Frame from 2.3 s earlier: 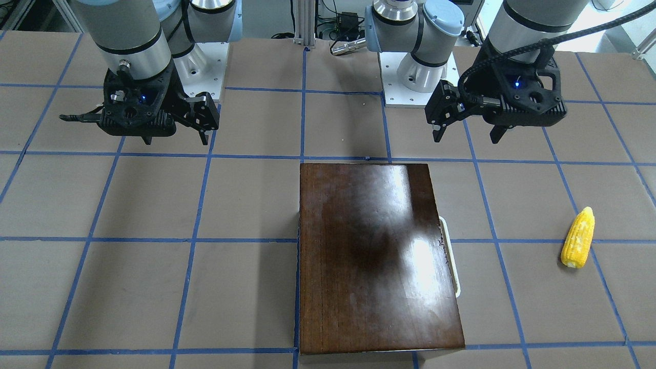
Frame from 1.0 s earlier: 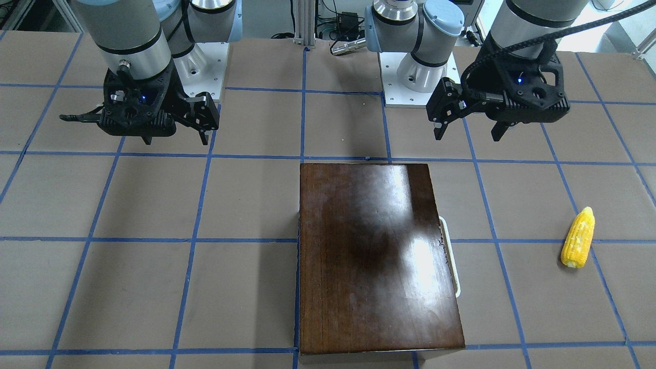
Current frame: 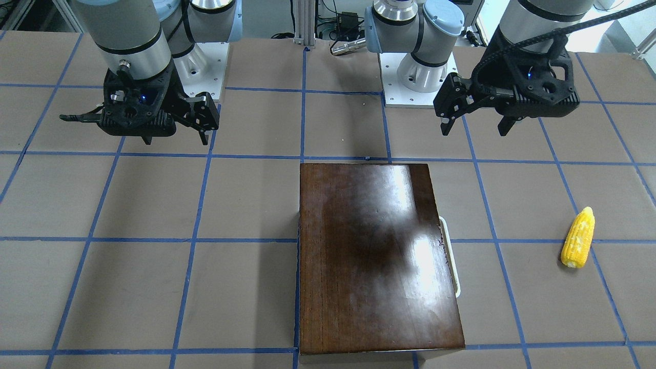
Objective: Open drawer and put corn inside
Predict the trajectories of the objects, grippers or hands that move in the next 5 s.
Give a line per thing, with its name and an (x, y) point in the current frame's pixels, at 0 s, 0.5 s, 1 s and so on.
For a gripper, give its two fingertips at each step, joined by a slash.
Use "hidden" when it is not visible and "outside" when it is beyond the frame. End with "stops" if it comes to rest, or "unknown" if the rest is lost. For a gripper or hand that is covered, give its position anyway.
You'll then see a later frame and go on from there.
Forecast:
wooden drawer with white handle: (385, 256) (385, 256) (385, 256) (385, 256) (385, 256) (385, 256) (385, 256) (387, 256) (396, 257) (404, 257) (418, 257)
robot's left gripper: (497, 134)/(445, 134) (515, 171)/(467, 171) (518, 208)/(475, 206) (506, 236)/(466, 232) (494, 245)/(456, 242) (486, 248)/(450, 249) (482, 251)/(446, 251) (480, 254)/(444, 253) (482, 261)/(446, 258) (499, 263)/(464, 262) (516, 266)/(482, 266)

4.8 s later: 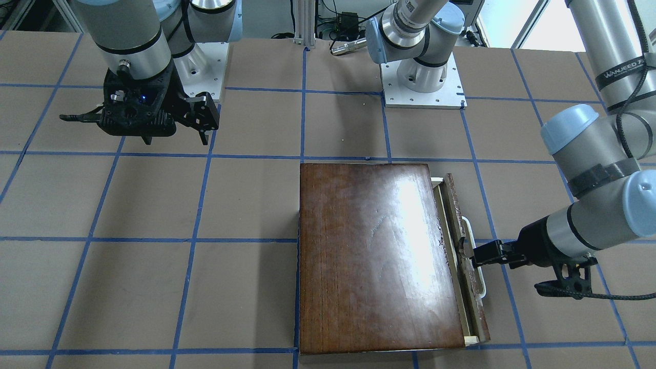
wooden drawer with white handle: (409, 257) (429, 257) (434, 257) stops
robot's left gripper: (507, 265)/(472, 264) (525, 265)/(492, 267) (535, 264)/(502, 267) (548, 259)/(514, 261) (590, 249)/(552, 244) (611, 245)/(572, 231) (615, 245)/(580, 224) (596, 244)/(565, 222) (592, 246)/(564, 227) (585, 244)/(573, 236) (595, 242)/(585, 236)

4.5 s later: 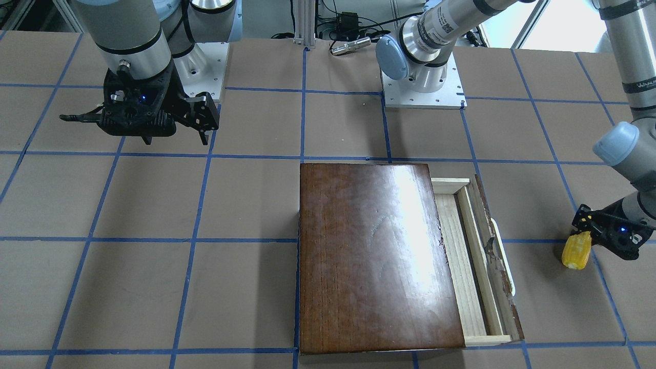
yellow corn cob: (578, 242) (572, 238) (566, 235) (560, 232) (537, 232) (514, 232) (493, 233) (480, 239) (466, 245) stops
robot's left gripper: (585, 244)/(573, 236) (594, 242)/(585, 237) (594, 234)/(582, 229) (560, 225)/(548, 221) (517, 226)/(506, 225) (498, 228)/(487, 228) (480, 232)/(469, 231) (475, 237)/(462, 236) (493, 238)/(454, 235) (506, 213)/(458, 210) (501, 172)/(449, 169)

